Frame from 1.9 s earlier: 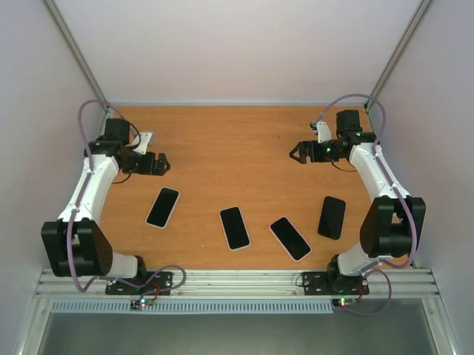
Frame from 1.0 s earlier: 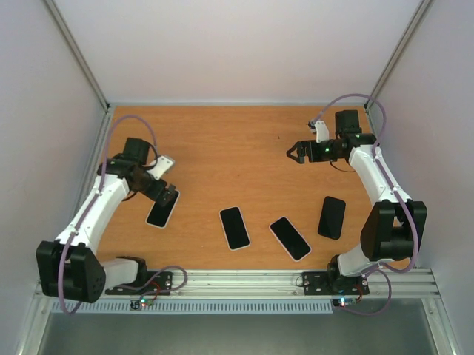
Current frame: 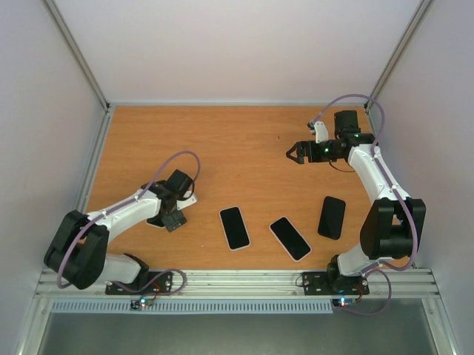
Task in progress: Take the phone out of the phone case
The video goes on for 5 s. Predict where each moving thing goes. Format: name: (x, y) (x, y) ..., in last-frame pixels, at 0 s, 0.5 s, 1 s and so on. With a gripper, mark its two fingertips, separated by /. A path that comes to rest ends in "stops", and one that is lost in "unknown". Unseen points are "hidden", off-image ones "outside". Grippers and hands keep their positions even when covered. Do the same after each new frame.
black smartphone: (163, 207) (162, 208) (161, 208) (162, 204) (170, 193) (189, 206) (197, 215) (200, 215) (203, 202) (213, 157) (225, 102)
white phone case: (163, 207) (162, 208) (161, 208) (162, 204) (170, 193) (189, 206) (197, 215) (200, 215) (203, 202) (213, 157) (225, 102)
robot's left gripper: (162, 199)/(175, 222) (148, 202)/(167, 221) (146, 208)/(166, 221) (148, 208)/(164, 217) (155, 189)/(165, 206) (183, 192)/(175, 213) (196, 198)/(181, 214) (199, 194)/(184, 210) (201, 184)/(183, 206) (180, 131)/(185, 163) (202, 127)/(218, 143)
robot's right gripper: (288, 155)/(308, 152) (288, 155)/(307, 152) (288, 150)/(308, 146) (287, 144)/(306, 141) (266, 156)/(281, 153) (229, 188)/(240, 185) (207, 201)/(218, 197) (200, 208)/(206, 207) (202, 202)/(203, 202) (226, 133)/(227, 133) (233, 93)/(234, 94)

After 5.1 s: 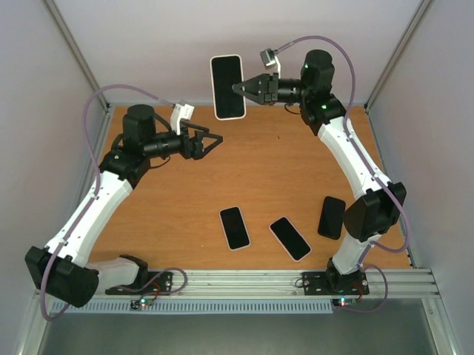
black smartphone: (228, 87) (229, 91) (229, 95) (232, 107) (234, 118) stops
white phone case: (228, 87) (229, 91) (229, 95) (232, 107) (234, 118) stops
robot's left gripper: (209, 129)/(222, 138) (217, 111)/(222, 111) (221, 108)/(221, 107) (222, 122)/(223, 122) (224, 133)/(224, 133) (216, 139)/(218, 141) (215, 142)/(217, 145) (210, 139)/(212, 140) (210, 137)/(211, 138) (211, 138)/(212, 139) (212, 142)/(214, 143)
robot's right gripper: (234, 87)/(235, 87) (235, 92)/(235, 92) (235, 92)/(235, 92) (236, 106)/(236, 107) (238, 116)/(238, 116) stops

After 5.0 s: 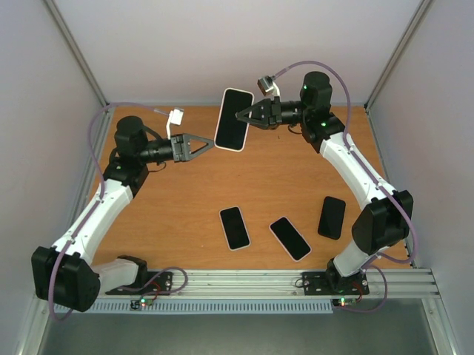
black smartphone: (234, 120) (234, 120) (234, 120) (235, 118) (236, 116) (236, 117) (232, 122) (229, 131) (228, 141) (230, 156) (228, 149)
white phone case: (234, 120) (234, 120) (234, 120) (235, 118) (236, 116) (236, 117) (232, 122) (229, 131) (228, 141) (230, 156) (228, 149)
robot's left gripper: (212, 142)/(214, 143) (213, 141)/(214, 142) (214, 141)/(215, 142) (212, 138)/(214, 139) (213, 137)/(214, 139) (213, 137)/(215, 139) (214, 138)/(215, 139) (215, 143)/(215, 144) (216, 148)/(216, 148) (221, 156)/(220, 157) (219, 149)/(219, 149)
robot's right gripper: (237, 115)/(237, 116) (237, 115)/(237, 116) (237, 115)/(237, 115) (238, 113)/(238, 114) (240, 111)/(239, 111) (239, 111)/(239, 112) (235, 118)/(234, 118) (233, 129)/(232, 130) (231, 139)/(231, 139) (234, 159)/(234, 158) (233, 151)/(233, 151)

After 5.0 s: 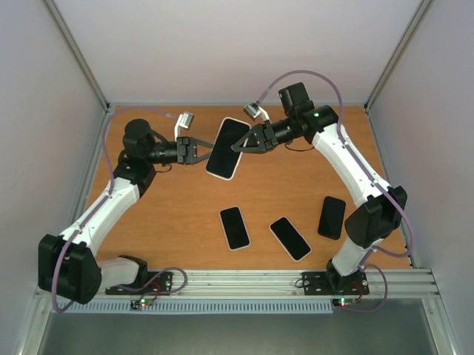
black smartphone: (228, 148) (222, 135) (220, 134) (222, 135) (224, 137) (224, 137) (220, 134) (215, 140) (215, 144) stops
white phone case: (228, 149) (222, 135) (220, 135) (222, 136) (224, 137) (224, 138) (220, 135) (214, 143) (213, 146) (212, 146) (209, 145)
robot's left gripper: (218, 148)/(218, 147) (211, 137)/(212, 136) (212, 138)/(212, 137) (212, 142)/(214, 140) (217, 144)/(217, 143) (219, 145)/(219, 145) (213, 139)/(213, 138) (209, 147)/(209, 146) stops
robot's right gripper: (233, 149)/(233, 150) (230, 136)/(232, 139) (228, 130)/(230, 132) (228, 130)/(228, 131) (229, 130)/(229, 131) (230, 131)/(230, 132) (233, 124)/(238, 124) (232, 139)/(245, 127) (219, 158)/(228, 139) (214, 156)/(220, 140) (213, 151)/(217, 137)

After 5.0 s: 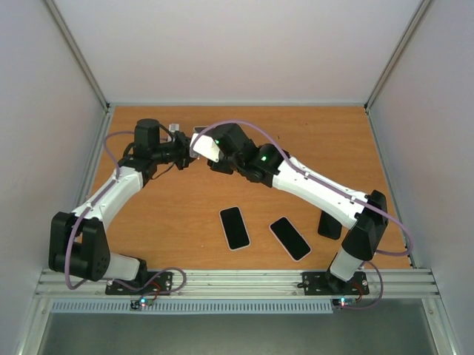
white phone case: (209, 145) (209, 145) (209, 147) (210, 149) (211, 150) (211, 149) (212, 147) (224, 151) (226, 158) stops
robot's left gripper: (208, 146)/(208, 145) (208, 146)/(209, 145) (209, 146)/(209, 144) (209, 149)/(210, 148) (204, 158)/(204, 157) (199, 163)/(200, 162) (203, 152)/(204, 151) (219, 155)/(220, 155) (220, 161)/(221, 161) (210, 161)/(221, 158) (191, 127)/(205, 117)
robot's right gripper: (213, 151)/(217, 137) (214, 149)/(217, 136) (215, 143)/(216, 139) (217, 144)/(217, 142) (219, 129)/(220, 127) (232, 124)/(233, 123) (249, 120)/(250, 118) (255, 121)/(256, 120) (258, 120)/(259, 119) (259, 120)/(260, 119) (255, 115)/(256, 113)

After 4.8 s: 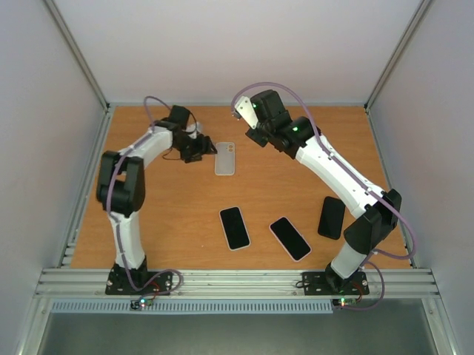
black smartphone: hidden hidden (207, 109) (197, 105) (193, 105) (193, 112) (203, 120) (212, 122) stops
robot's left gripper: (202, 157)/(216, 151) (194, 111)/(205, 100) (200, 112)/(204, 99) (196, 103)/(197, 102) (193, 102)/(193, 101) (195, 111)/(195, 110) (206, 119)/(206, 119) (214, 119)/(214, 119) stops
robot's right gripper: (258, 118)/(259, 117) (240, 111)/(241, 109) (207, 112)/(208, 111) (200, 117)/(200, 116) (203, 123)/(203, 106) (225, 130)/(240, 100) (228, 135)/(244, 122) (221, 133)/(229, 130) (220, 131)/(225, 131) (222, 131)/(225, 131) (223, 129)/(224, 129)

